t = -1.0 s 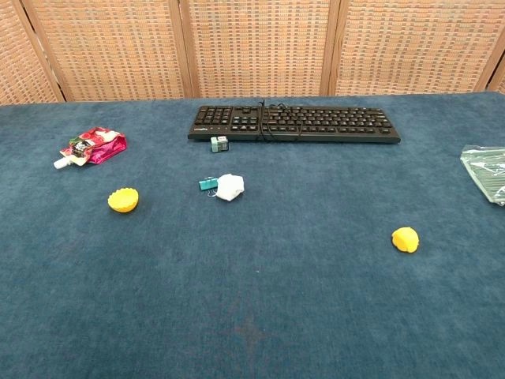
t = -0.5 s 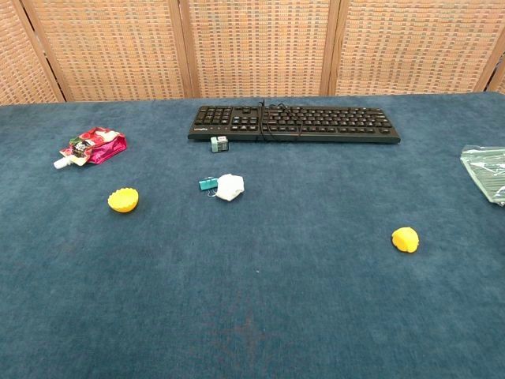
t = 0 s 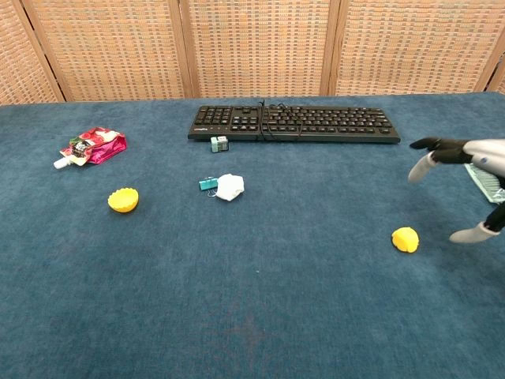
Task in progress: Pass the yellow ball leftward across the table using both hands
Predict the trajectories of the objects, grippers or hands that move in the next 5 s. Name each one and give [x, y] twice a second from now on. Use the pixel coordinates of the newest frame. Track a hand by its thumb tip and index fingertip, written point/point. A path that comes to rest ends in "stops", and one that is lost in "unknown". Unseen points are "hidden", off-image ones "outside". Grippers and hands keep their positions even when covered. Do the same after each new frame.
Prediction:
yellow ball-shaped toy: [406, 239] [406, 239] [406, 239] [406, 239] [382, 217] [292, 213] [242, 242] [235, 256] stops
right robot hand: [451, 238]/[411, 181] [421, 247]/[391, 211] [414, 251]/[389, 222] [412, 250]/[394, 228] [390, 228]/[370, 205] [303, 223]/[279, 205] [253, 250]/[228, 238] [245, 264]/[221, 252] [252, 251]/[222, 238] [387, 171]/[339, 108] outside

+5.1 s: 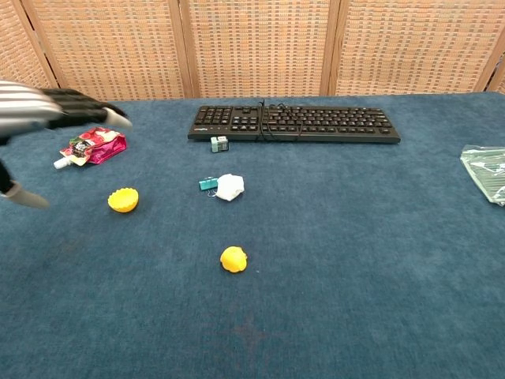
yellow ball-shaped toy: [234, 259] [234, 259] [234, 259] [234, 259] [234, 259] [233, 246] [155, 173] [126, 180] [122, 188] [123, 192] [123, 196]
left robot hand: [47, 205]/[130, 125] [174, 242]/[247, 198] [207, 265]/[260, 231] [215, 270]/[254, 245] [225, 272]/[247, 253] [225, 260]/[245, 241] [150, 186]/[166, 165] [121, 192]/[135, 175] [118, 200]/[131, 182] [117, 201]/[139, 177] [115, 199]/[156, 156]

